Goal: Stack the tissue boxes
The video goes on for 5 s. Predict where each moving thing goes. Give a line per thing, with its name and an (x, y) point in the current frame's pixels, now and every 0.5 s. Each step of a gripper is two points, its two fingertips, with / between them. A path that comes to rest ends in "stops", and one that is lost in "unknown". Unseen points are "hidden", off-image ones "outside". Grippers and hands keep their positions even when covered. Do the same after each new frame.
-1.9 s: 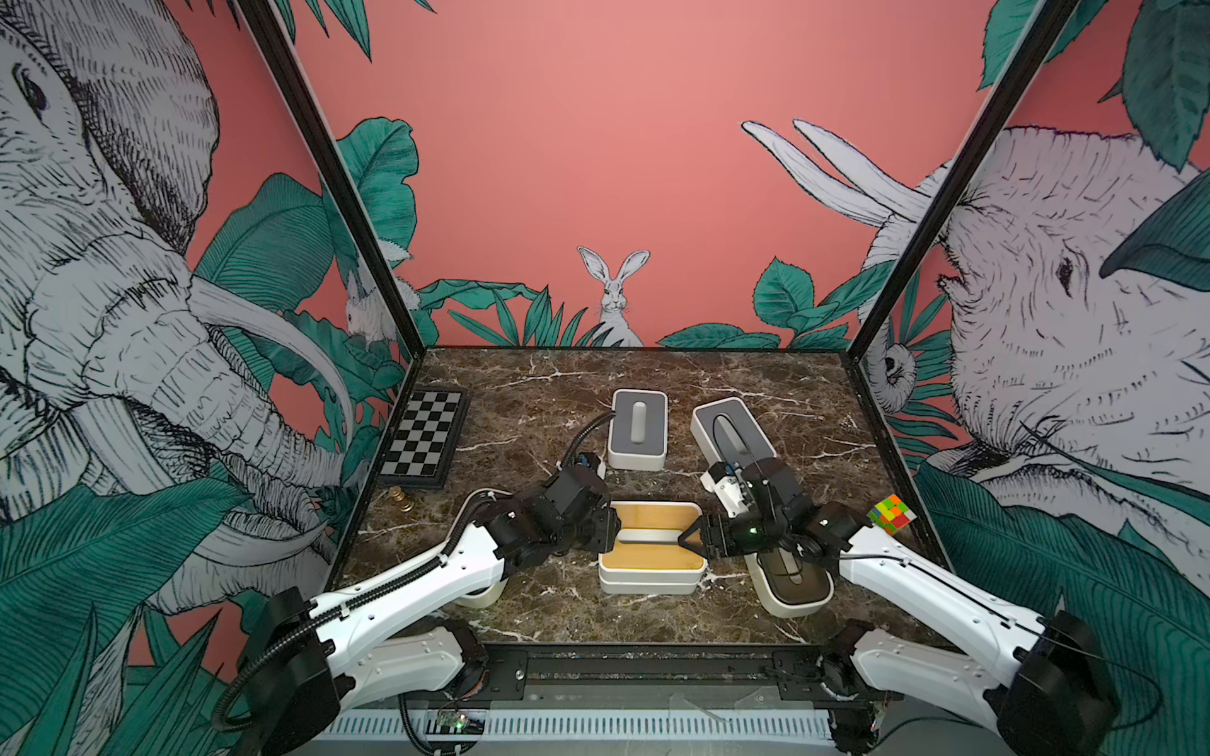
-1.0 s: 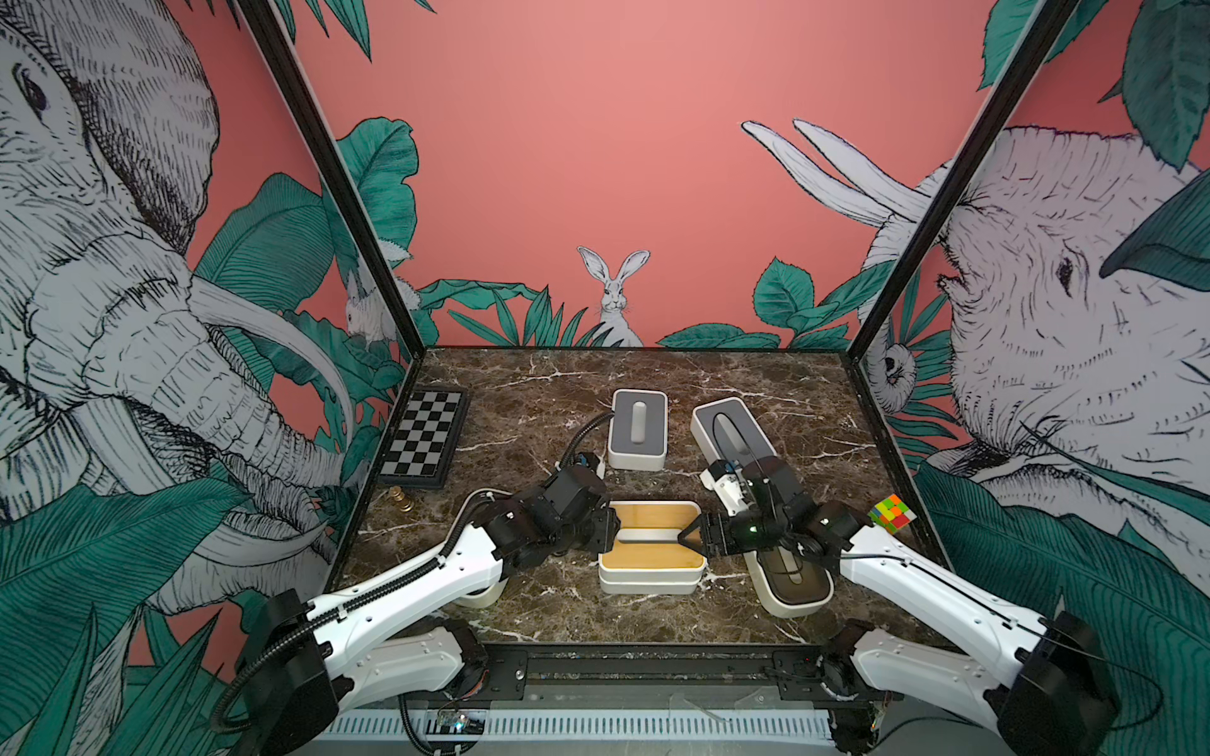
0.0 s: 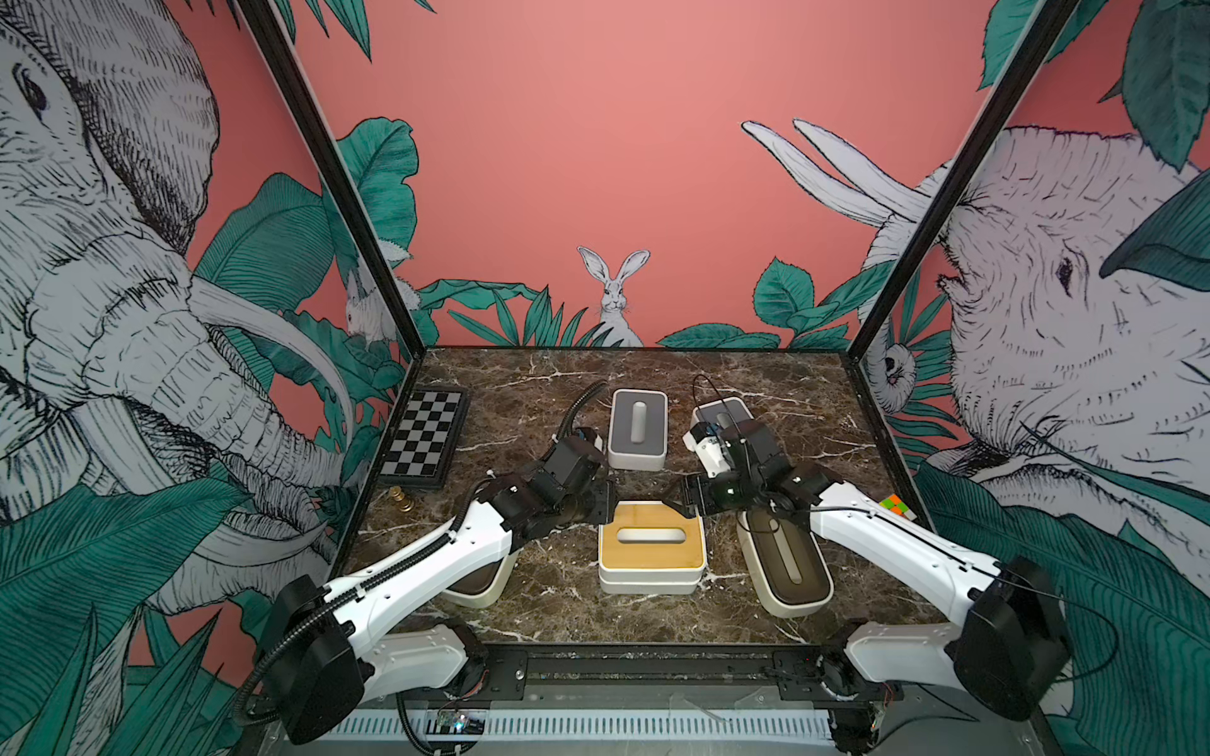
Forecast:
white tissue box with grey lid: (637, 429) (637, 429) (637, 429) (638, 429) (639, 429) (638, 429) (635, 429) (631, 428) (627, 404) (641, 424) (650, 476)
robot's left gripper: (594, 496)/(616, 497) (591, 494)/(614, 495) (581, 468)/(604, 468) (627, 409)/(650, 410) (643, 415)/(666, 416) (647, 423)/(668, 425) (643, 423)/(664, 427) (638, 431)/(657, 435) (632, 396)/(650, 405) (631, 418)/(644, 438) (639, 493)/(645, 517)
robot's right gripper: (663, 499)/(687, 494) (660, 501)/(684, 496) (663, 499)/(689, 493) (689, 465)/(723, 461) (690, 473)/(724, 466) (689, 474)/(722, 468) (688, 472)/(721, 467) (688, 474)/(721, 470) (704, 475)/(738, 473) (721, 486)/(754, 485) (730, 505)/(762, 502)

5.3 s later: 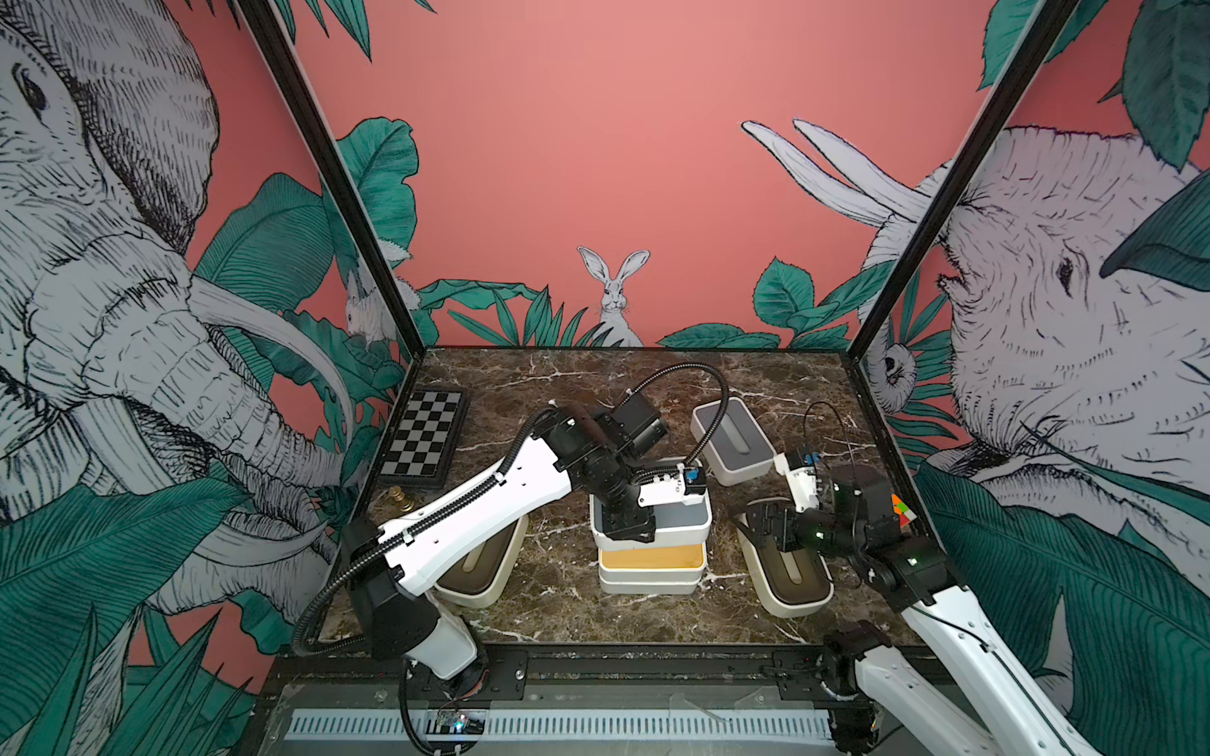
robot's left gripper: (647, 513)/(649, 539) (649, 520)/(649, 546) (652, 525)/(653, 551) (651, 531)/(654, 557) stops

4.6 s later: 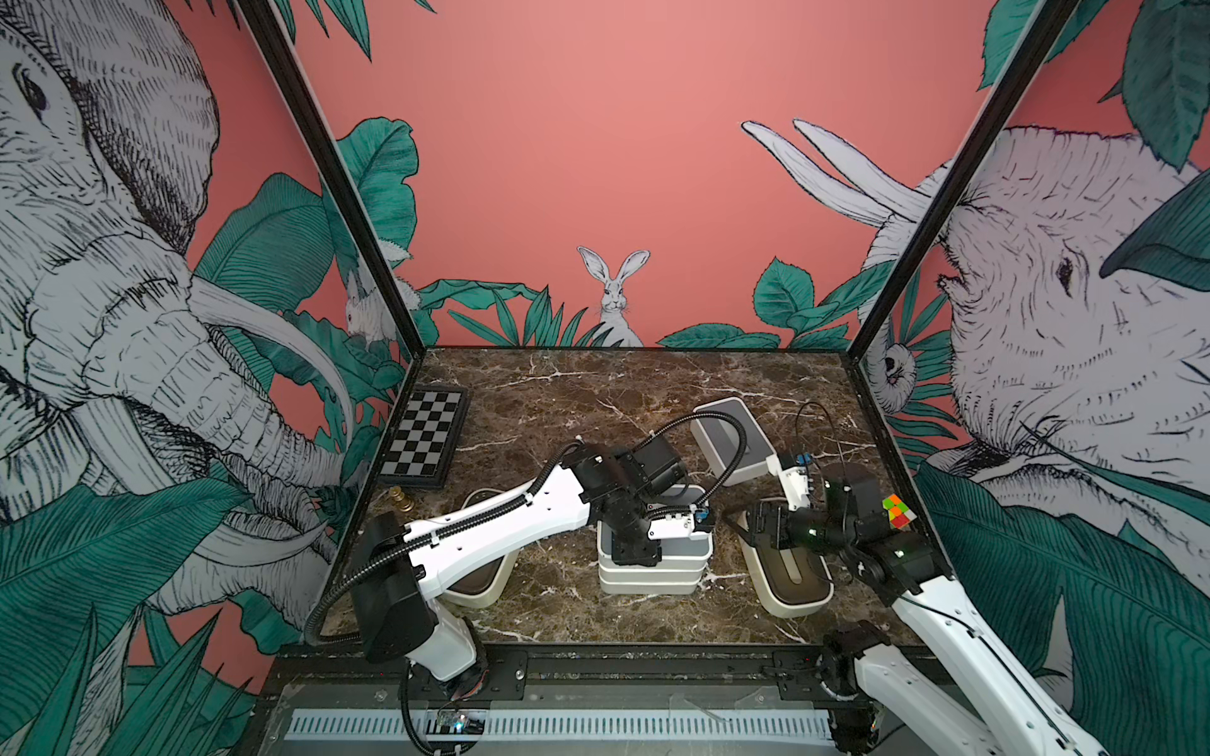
robot's left gripper: (651, 538)/(652, 564) (652, 535)/(654, 566) (656, 526)/(659, 560) (622, 489)/(636, 511) (598, 512)/(618, 521) (596, 515)/(614, 522) (600, 514)/(618, 521) (598, 513)/(617, 519) stops
robot's right gripper: (724, 514)/(753, 513) (723, 513)/(752, 512) (720, 514)/(749, 513) (703, 519)/(727, 514) (690, 522)/(712, 516) stops

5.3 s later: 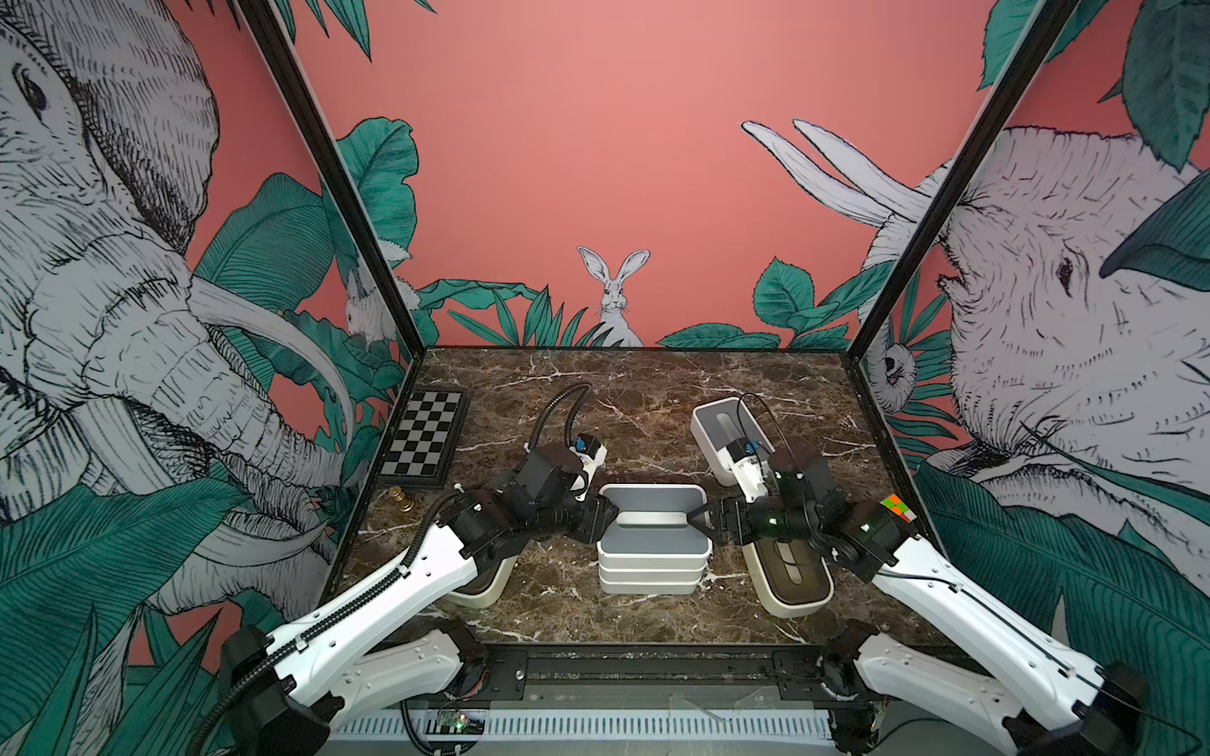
robot's left gripper: (597, 506)/(617, 513) (599, 506)/(620, 513) (585, 492)/(609, 500) (590, 450)/(626, 470) (625, 412)/(668, 439) (623, 406)/(667, 427) (599, 411)/(643, 423) stops
robot's right gripper: (688, 519)/(712, 512) (688, 516)/(713, 508) (691, 510)/(718, 502) (724, 468)/(757, 469) (731, 430)/(767, 429) (719, 434)/(743, 430) (708, 438)/(729, 433) (708, 441)/(728, 436) (705, 444)/(726, 438) stops

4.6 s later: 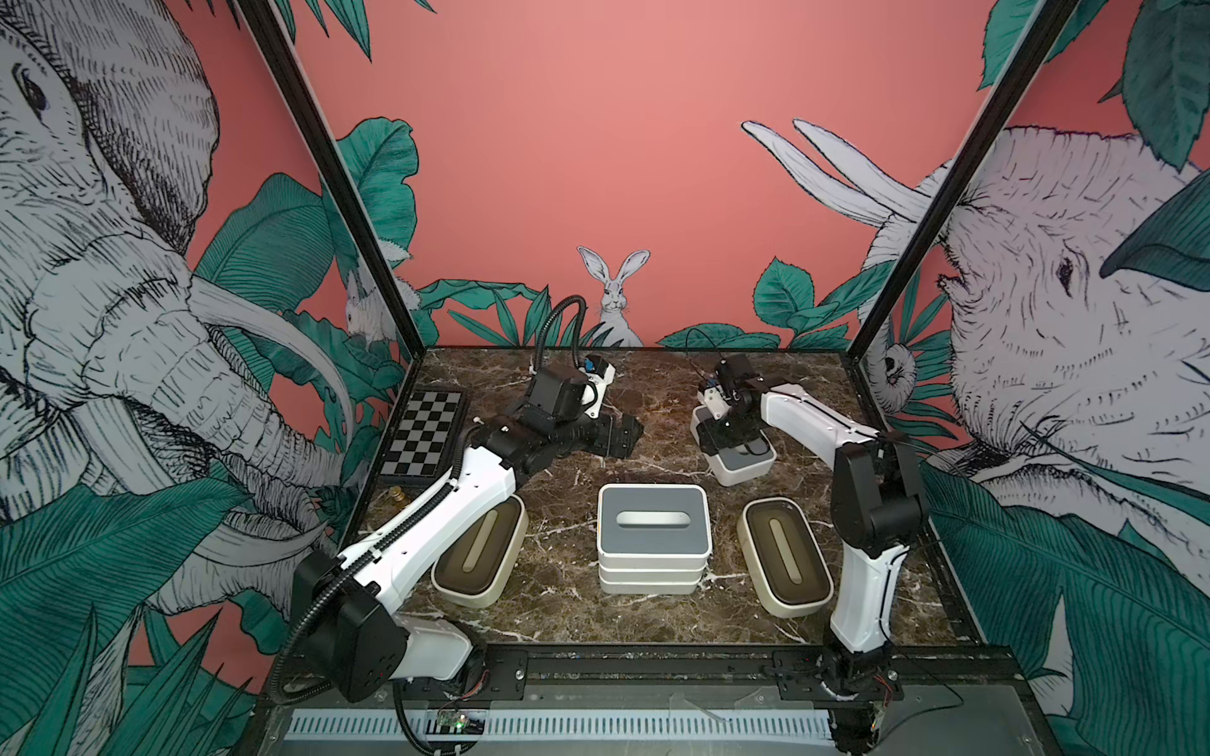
white tissue box with grey lid: (734, 440) (734, 440) (733, 440) (730, 431) (724, 394) (696, 405) (682, 442) (667, 480) (658, 497) (658, 505) (657, 508)
robot's left gripper: (597, 420)/(640, 429) (597, 420)/(640, 429) (597, 420)/(640, 429) (594, 416)/(637, 424) (570, 417)/(614, 420) (567, 442)/(603, 433) (567, 454)/(597, 448) (569, 483)/(597, 477) stops
robot's right gripper: (700, 448)/(725, 440) (701, 449)/(726, 440) (704, 451)/(725, 443) (709, 448)/(724, 442) (714, 411)/(728, 398) (698, 445)/(704, 423) (685, 502)/(685, 477) (679, 522)/(678, 496) (670, 533)/(668, 508) stops

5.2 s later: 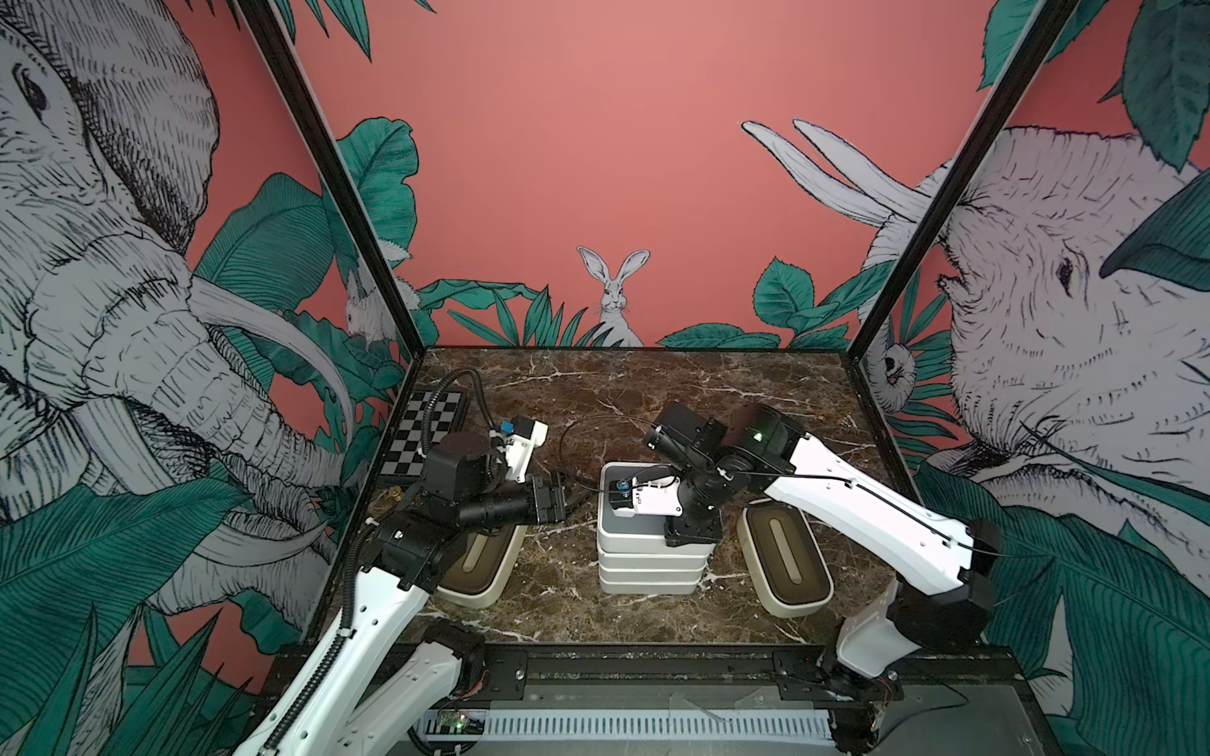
robot's left gripper: (571, 491)/(597, 487) (571, 492)/(597, 487) (569, 494)/(595, 489) (570, 494)/(596, 489) (570, 494)/(597, 489) (571, 493)/(597, 488) (573, 492)/(598, 486) (580, 491)/(600, 487) (592, 478)/(611, 474) stops
robot's right gripper: (668, 544)/(667, 519) (668, 544)/(667, 518) (665, 545)/(664, 520) (665, 547)/(663, 521) (665, 546)/(664, 521) (666, 546)/(665, 518) (671, 547)/(670, 505) (690, 484)/(711, 458) (684, 473)/(707, 466) stops

